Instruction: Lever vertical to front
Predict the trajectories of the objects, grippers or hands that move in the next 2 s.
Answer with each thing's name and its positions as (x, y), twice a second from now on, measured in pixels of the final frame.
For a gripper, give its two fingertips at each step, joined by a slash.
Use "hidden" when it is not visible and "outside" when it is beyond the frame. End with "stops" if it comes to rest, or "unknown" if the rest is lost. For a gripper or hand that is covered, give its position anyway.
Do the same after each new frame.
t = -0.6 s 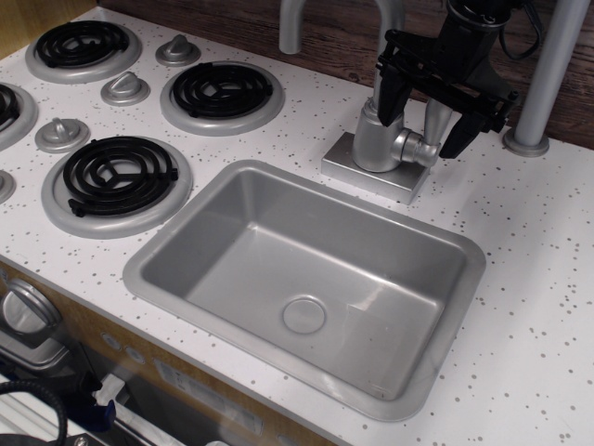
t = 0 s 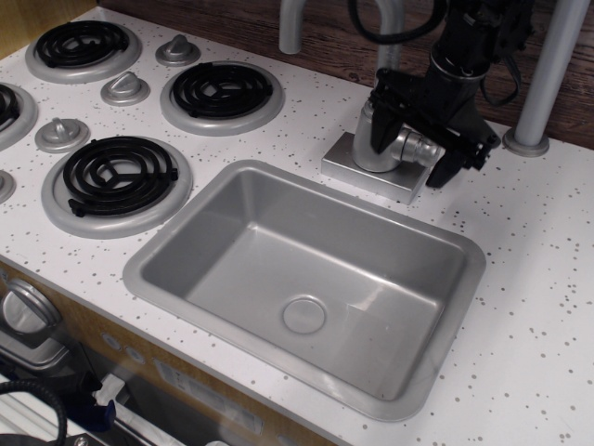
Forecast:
silver faucet lever: (433, 127) (433, 127) (433, 127) (429, 135) (418, 155)
black robot gripper: (377, 152)/(432, 186) (396, 121)/(448, 158) (415, 108)/(459, 142) (409, 124)/(437, 144) (393, 164)/(423, 179)

